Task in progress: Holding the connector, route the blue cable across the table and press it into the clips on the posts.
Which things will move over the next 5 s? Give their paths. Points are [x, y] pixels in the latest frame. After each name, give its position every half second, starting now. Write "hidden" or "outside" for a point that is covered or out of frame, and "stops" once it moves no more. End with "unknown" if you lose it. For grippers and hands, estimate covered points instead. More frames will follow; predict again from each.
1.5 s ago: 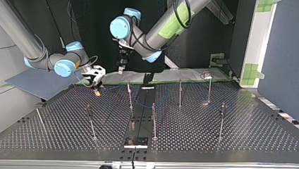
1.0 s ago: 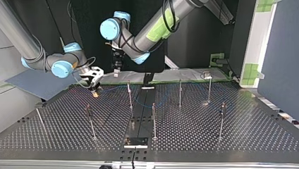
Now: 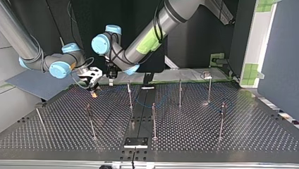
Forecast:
blue cable with connector: [163, 99] [163, 99] [163, 99] [163, 99] [163, 99] [161, 99] [158, 99] [153, 99] [151, 99] stops
robot's left gripper: [112, 82] [113, 89] [117, 90] [118, 91] [117, 91] [115, 90] [107, 90] [103, 93] [106, 99] [104, 101] [104, 105]
robot's right gripper: [97, 92] [97, 92] [97, 92] [97, 92] [98, 92] [97, 92] [87, 100] [73, 107] [71, 108] [70, 107] [68, 108]

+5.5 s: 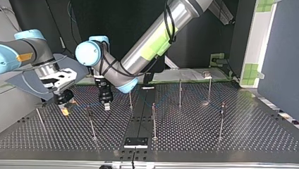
robot's left gripper: [107, 109] [108, 119] [109, 116] [109, 111] [104, 105] [98, 101] [95, 102] [105, 103] [119, 100] [124, 91] [131, 81]

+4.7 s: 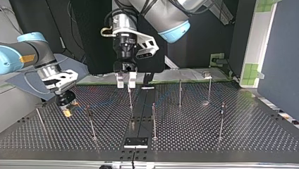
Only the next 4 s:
robot's left gripper: [126, 87] [133, 77] [140, 70] [151, 61] [160, 49] [165, 43] stops

